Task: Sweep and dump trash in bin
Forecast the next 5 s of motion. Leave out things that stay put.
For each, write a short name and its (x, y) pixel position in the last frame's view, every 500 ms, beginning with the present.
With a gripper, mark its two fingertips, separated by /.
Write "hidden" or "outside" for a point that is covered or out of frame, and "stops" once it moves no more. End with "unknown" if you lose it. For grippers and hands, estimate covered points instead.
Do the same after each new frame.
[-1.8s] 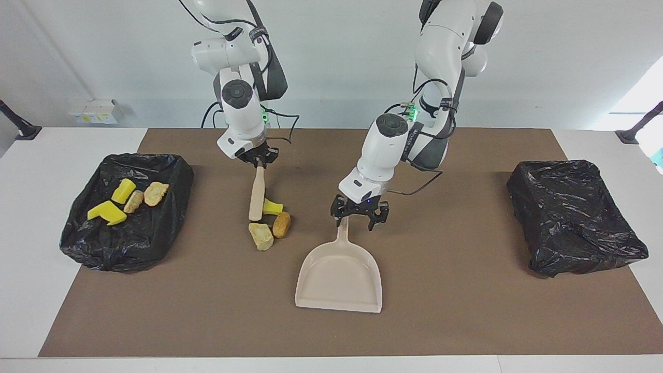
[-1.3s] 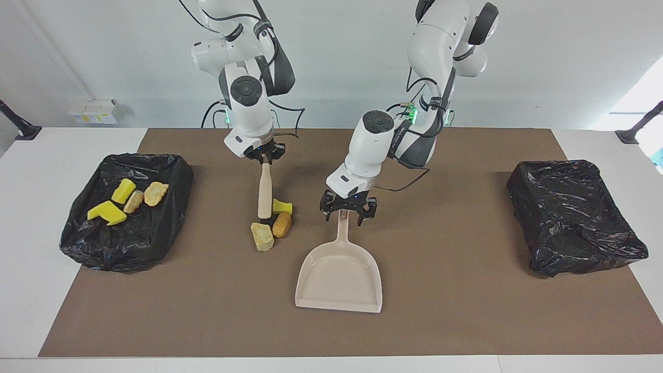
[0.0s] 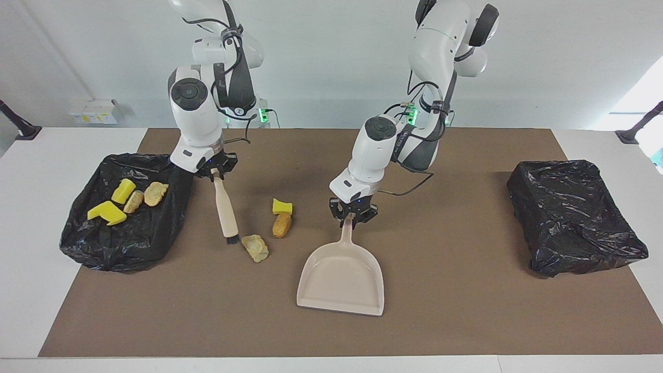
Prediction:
beige hand brush: (225, 208) (232, 225) (264, 221) (261, 214) (249, 208) (261, 206) (289, 209) (319, 209) (360, 198) (335, 179) (331, 171)
beige dustpan: (342, 276) (366, 267) (391, 233) (386, 220) (374, 212) (370, 211) (370, 211) (370, 211) (370, 211) (381, 219) (410, 226)
yellow sponge piece: (282, 207) (282, 207) (282, 203) (282, 202) (282, 202) (287, 201) (304, 201) (330, 200) (360, 195) (369, 199) (392, 207)
brown nugget: (282, 224) (282, 224) (293, 215) (296, 213) (296, 212) (297, 212) (308, 213) (337, 212) (373, 205) (383, 209) (410, 215)
pale yellow chunk: (255, 248) (258, 246) (288, 236) (296, 233) (298, 231) (299, 231) (308, 233) (337, 234) (377, 227) (377, 230) (409, 238)
robot's left gripper: (343, 226)/(352, 228) (390, 219)/(400, 223) (433, 197)/(440, 205) (431, 185)/(435, 194) (413, 187)/(417, 195) (410, 188)/(414, 195) (410, 188)/(414, 196) (410, 188)/(414, 195) (410, 188)/(414, 195) (417, 191)/(423, 198) (443, 192)/(451, 199)
robot's right gripper: (213, 180)/(221, 178) (216, 201)/(224, 198) (248, 197)/(255, 194) (255, 192)/(263, 189) (243, 178)/(251, 178) (257, 178)/(264, 178) (284, 182)/(292, 181) (309, 186)/(317, 185) (348, 172)/(356, 169) (317, 152)/(324, 149) (320, 143)/(327, 142)

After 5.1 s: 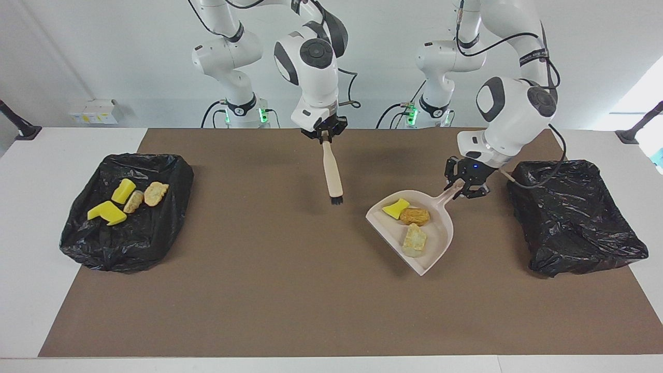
beige hand brush: (331, 170) (346, 160) (348, 159) (344, 157) stops
beige dustpan: (414, 227) (468, 214) (529, 200) (586, 198) (612, 197) (622, 195) (630, 196) (633, 208) (604, 224) (542, 232) (453, 235)
yellow sponge piece: (396, 208) (445, 195) (503, 183) (558, 183) (577, 182) (569, 180) (570, 180) (575, 182) (581, 185) stops
brown nugget: (414, 216) (466, 203) (526, 189) (582, 189) (599, 189) (583, 190) (574, 190) (579, 192) (586, 197) stops
pale yellow chunk: (414, 239) (469, 228) (529, 213) (584, 212) (599, 211) (584, 211) stops
robot's left gripper: (448, 191)/(456, 198) (503, 175)/(511, 182) (559, 162)/(568, 169) (630, 158)/(640, 165) (661, 155)/outside outside outside outside outside (585, 183)/(598, 190) (468, 176)/(480, 180)
robot's right gripper: (322, 142)/(330, 141) (338, 135)/(345, 135) (341, 137)/(348, 137) (331, 134)/(353, 133) (307, 134)/(337, 131) (255, 139)/(289, 131) (211, 141)/(247, 136) (164, 141)/(202, 143) (154, 140)/(192, 141) (155, 133)/(194, 134) (164, 133)/(201, 133)

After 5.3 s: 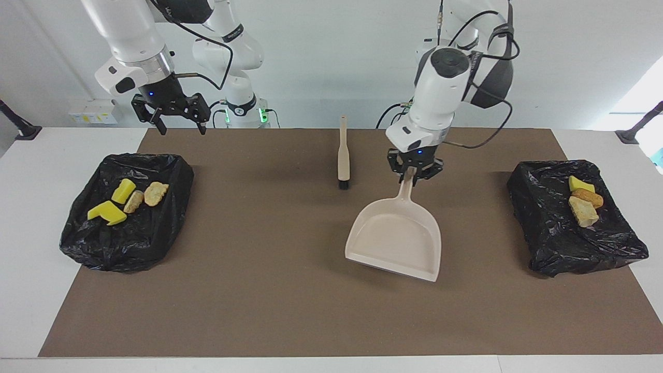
beige dustpan: (396, 235) (346, 253) (332, 256) stops
robot's left gripper: (400, 182)/(411, 185) (350, 204)/(360, 206) (336, 208)/(346, 210) (335, 210)/(357, 213) (376, 205)/(406, 206) (441, 191)/(473, 192) (482, 171)/(516, 173) (501, 128)/(539, 130) (499, 117)/(537, 118) stops
robot's right gripper: (166, 132)/(202, 132) (165, 132)/(202, 132) (163, 133)/(200, 133) (166, 133)/(203, 132) (160, 136)/(199, 137) (152, 135)/(189, 138) stops

